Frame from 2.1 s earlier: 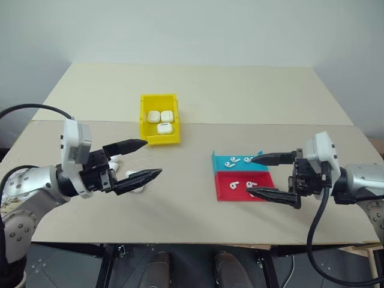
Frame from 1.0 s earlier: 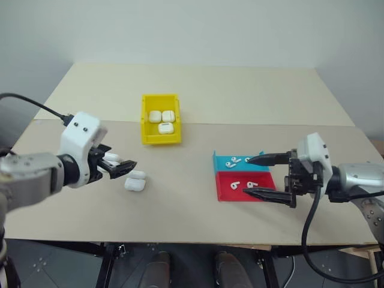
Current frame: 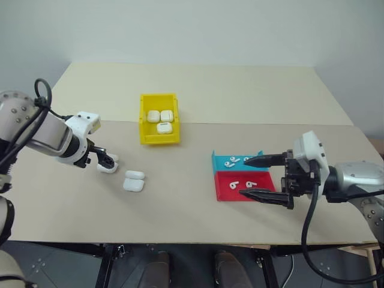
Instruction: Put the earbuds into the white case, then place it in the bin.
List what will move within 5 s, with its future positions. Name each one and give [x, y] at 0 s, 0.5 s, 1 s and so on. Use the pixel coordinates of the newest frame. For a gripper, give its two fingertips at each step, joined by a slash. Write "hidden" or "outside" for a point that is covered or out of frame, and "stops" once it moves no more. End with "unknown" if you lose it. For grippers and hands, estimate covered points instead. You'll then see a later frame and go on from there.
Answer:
white earbud charging case: [109, 163] [109, 163] [107, 161] [102, 158] [109, 133] [187, 89] [202, 108] [202, 130] [203, 151] stops
left gripper: [91, 161]/[113, 167] [96, 163]/[117, 167] [96, 163]/[116, 166] [92, 161]/[111, 164] [102, 136]/[123, 141] [184, 92]/[204, 104] [199, 109]/[218, 127] [201, 127]/[217, 150] [202, 146]/[216, 174] stops
right gripper: [243, 163]/[239, 191] [244, 162]/[239, 191] [245, 164]/[240, 193] [246, 166]/[242, 195] [247, 167]/[242, 195] [242, 161]/[234, 190] [245, 165]/[239, 192] [250, 172]/[245, 196] [254, 178]/[252, 200] [254, 183]/[253, 199] [255, 187]/[254, 198]

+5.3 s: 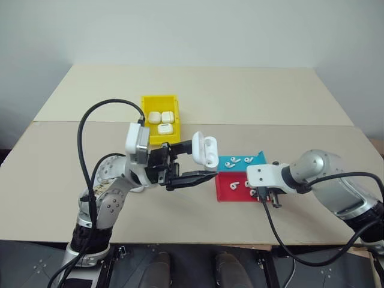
white earbud charging case: [205, 150] [208, 148] [212, 146] [215, 145] [224, 145] [227, 148] [219, 143] [211, 138] [204, 134] stops
white earbud: [255, 193] [246, 174] [236, 150] [225, 126] [231, 128] [232, 138] [224, 136] [215, 130] [207, 127] stops
left gripper: [204, 145]/[218, 173] [207, 144]/[221, 172] [211, 143]/[223, 170] [214, 142]/[226, 169] [223, 141]/[234, 169] [225, 144]/[237, 173] [218, 139]/[230, 167] [210, 134]/[222, 161] [203, 130]/[217, 156] stops
right gripper: [255, 189]/[254, 197] [246, 171]/[244, 177] [234, 147]/[232, 153] [222, 123]/[219, 130] [228, 124]/[225, 131] [234, 124]/[228, 143] [252, 107]/[242, 126] [246, 118]/[240, 136] [227, 146]/[231, 162] [224, 158]/[230, 169] [226, 162]/[229, 168]

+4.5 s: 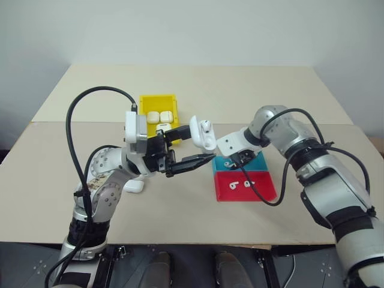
white earbud charging case: [203, 133] [203, 133] [203, 132] [204, 132] [204, 130] [211, 128] [217, 127] [217, 127] [217, 127] [219, 135] [223, 142]
white earbud: [206, 126] [206, 125] [206, 125] [207, 124] [207, 122] [214, 121] [220, 120] [220, 121] [220, 121] [222, 129] hidden
white earbud: [229, 165] [229, 165] [234, 146] [239, 127] [254, 103] [241, 110] [228, 121] [225, 127] [222, 133] [224, 140] hidden
left gripper: [202, 129]/[216, 155] [202, 128]/[216, 154] [202, 128]/[216, 154] [202, 128]/[216, 153] [203, 126]/[217, 151] [210, 125]/[223, 150] [215, 125]/[228, 148] [216, 125]/[228, 149] [216, 126]/[228, 149] [218, 132]/[228, 155] [220, 138]/[230, 159]
right gripper: [224, 158]/[230, 169] [226, 162]/[229, 168] [232, 144]/[233, 150] [237, 126]/[237, 132] [251, 103]/[249, 107] [239, 110]/[236, 115] [225, 121]/[222, 127] [225, 121]/[219, 136] [224, 121]/[216, 145] [227, 118]/[224, 128] [218, 130]/[217, 133]

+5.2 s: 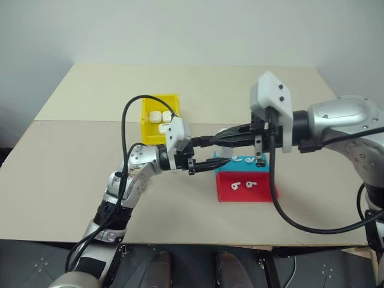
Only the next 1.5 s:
white earbud charging case: [224, 143] [187, 103] [157, 90] [166, 125]
left gripper: [221, 139]/[231, 160] [181, 103]/[197, 115] [148, 95]/[167, 95] [138, 92]/[164, 94]
right gripper: [211, 139]/[210, 142] [226, 127]/[226, 130] [211, 130]/[211, 133] [212, 131]/[211, 133]

